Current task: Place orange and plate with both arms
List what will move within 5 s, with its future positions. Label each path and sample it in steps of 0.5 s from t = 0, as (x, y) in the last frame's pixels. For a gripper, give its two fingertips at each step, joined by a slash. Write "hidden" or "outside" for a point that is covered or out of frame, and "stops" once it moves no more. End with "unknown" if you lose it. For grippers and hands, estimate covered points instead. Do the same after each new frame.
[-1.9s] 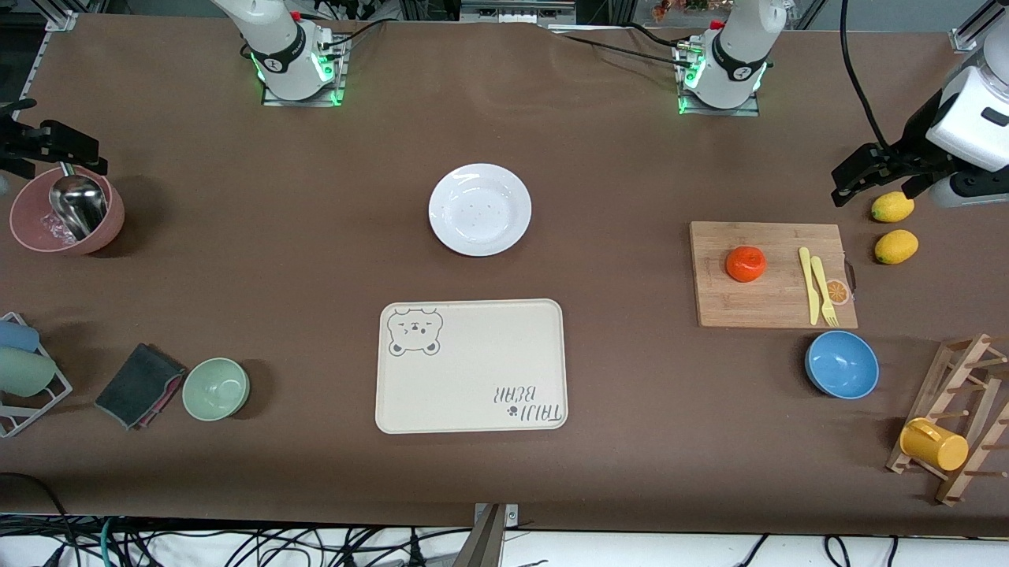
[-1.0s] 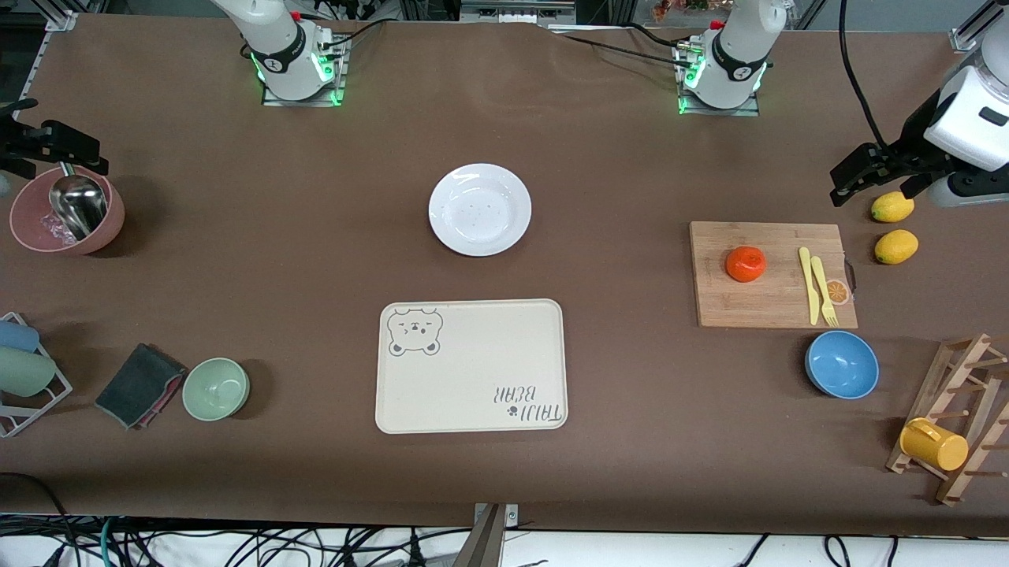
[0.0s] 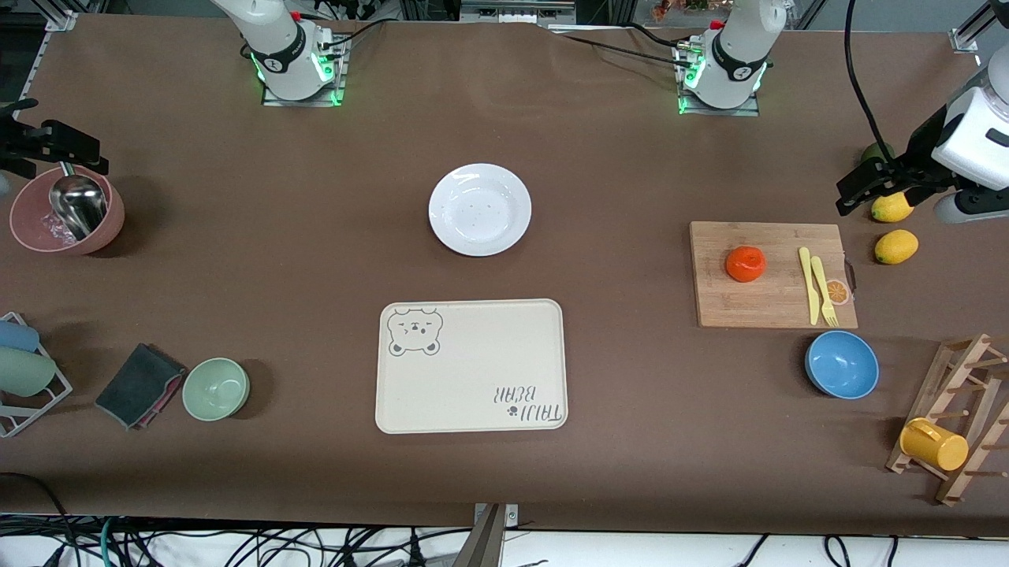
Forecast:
orange: (746, 263) (746, 263) (746, 263) (746, 263) (746, 263) (746, 263) (746, 263) (746, 263) (746, 263) (746, 263) (719, 261)
robot's left gripper: (842, 209)/(905, 200) (857, 210)/(919, 199) (854, 211)/(915, 200) (852, 210)/(914, 200) (847, 212)/(909, 202) (851, 221)/(911, 210) (822, 249)/(875, 238) (779, 269)/(824, 259) (748, 269)/(789, 261) (728, 270)/(767, 265) (728, 269)/(758, 265)

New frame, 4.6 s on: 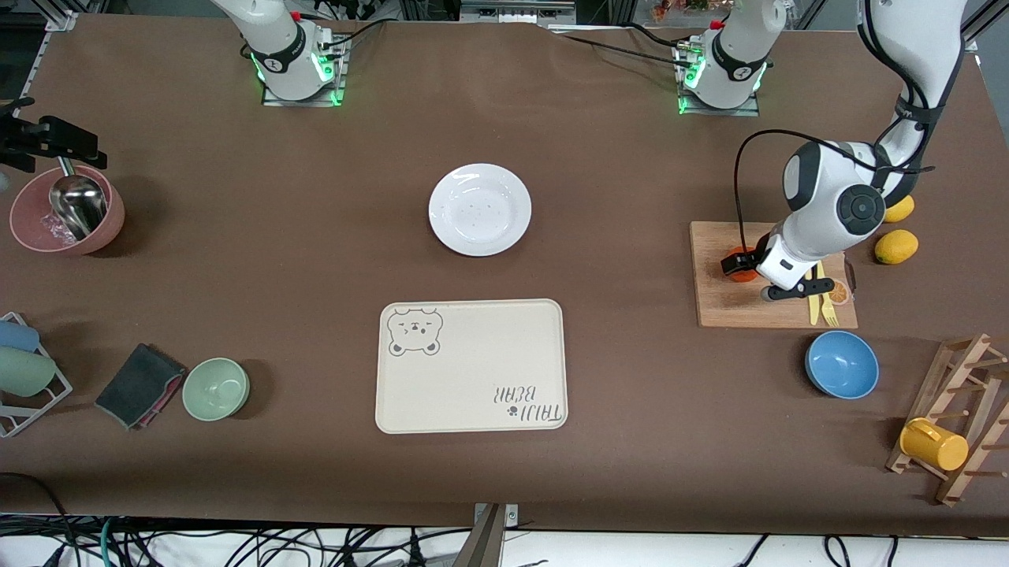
orange: (746, 263) (711, 260) (677, 258) (637, 251) (562, 221) (511, 200) hidden hidden (481, 208) stops
robot's left gripper: (727, 270)/(765, 265) (729, 269)/(758, 265) (691, 263)/(723, 265) (624, 251)/(657, 255) (537, 220)/(569, 225) (480, 188)/(511, 191) (468, 201)/(497, 201) (460, 208)/(500, 207) (500, 222)/(544, 213) (646, 245)/(698, 230) (741, 229)/(799, 215)
robot's right gripper: (36, 165)/(101, 162) (37, 164)/(102, 161) (37, 164)/(102, 161) (41, 161)/(105, 157) (77, 172)/(135, 168) (160, 204)/(203, 196) (236, 215)/(266, 211) (281, 220)/(301, 216) (339, 223)/(351, 215) (394, 232)/(408, 222) (431, 236)/(442, 225)

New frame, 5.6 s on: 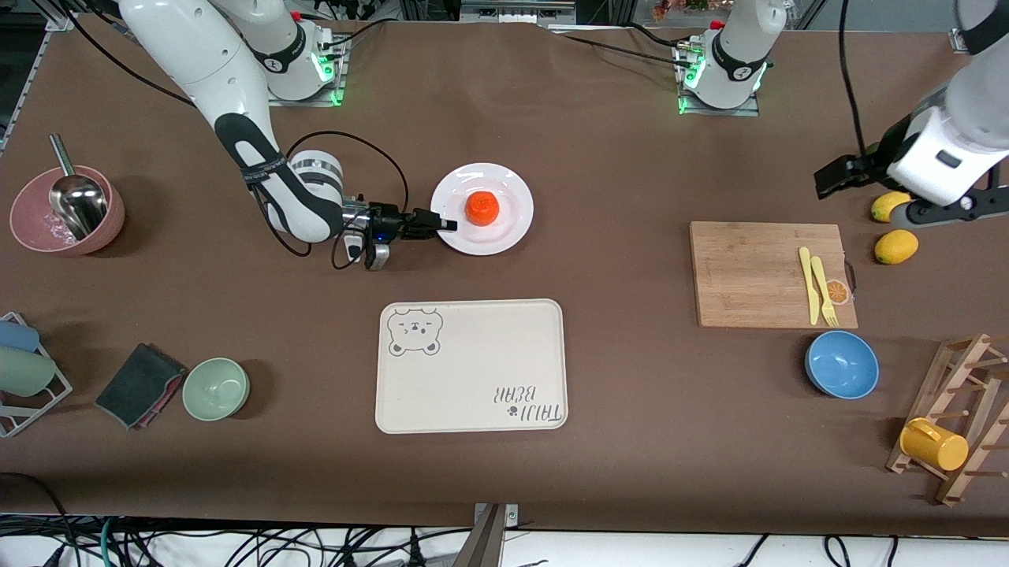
orange: (482, 208) (492, 236) (490, 261) (480, 312) (477, 349) (484, 358) (491, 368) stops
white plate: (482, 208) (487, 214) (483, 243) (474, 294) (472, 328) (480, 339) (487, 349) stops
robot's left gripper: (820, 192)/(883, 182) (845, 183)/(903, 176) (846, 183)/(905, 176) (841, 182)/(900, 176) (830, 186)/(889, 181) (839, 186)/(900, 180) (850, 185)/(911, 179) (845, 183)/(906, 177) (844, 184)/(906, 178) (839, 189)/(900, 183) (828, 188)/(889, 183)
robot's right gripper: (451, 231)/(457, 225) (454, 230)/(454, 230) (451, 256)/(452, 256) (430, 313)/(430, 313) (429, 351)/(429, 351) (449, 366)/(450, 365) (431, 373)/(445, 366) (405, 372)/(433, 359) (332, 362)/(368, 343) (218, 329)/(269, 308) (117, 241)/(177, 232)

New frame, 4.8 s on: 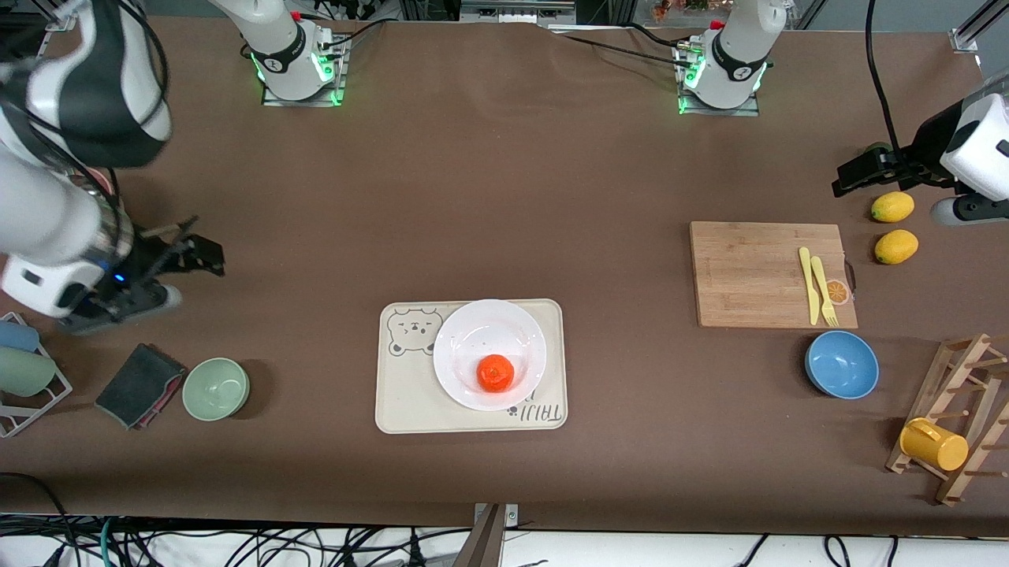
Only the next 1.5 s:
robot's left gripper: (837, 189)/(897, 183) (815, 185)/(876, 183) stops
robot's right gripper: (157, 285)/(215, 269) (90, 193)/(152, 186) (64, 180)/(128, 178) (70, 186)/(132, 187)

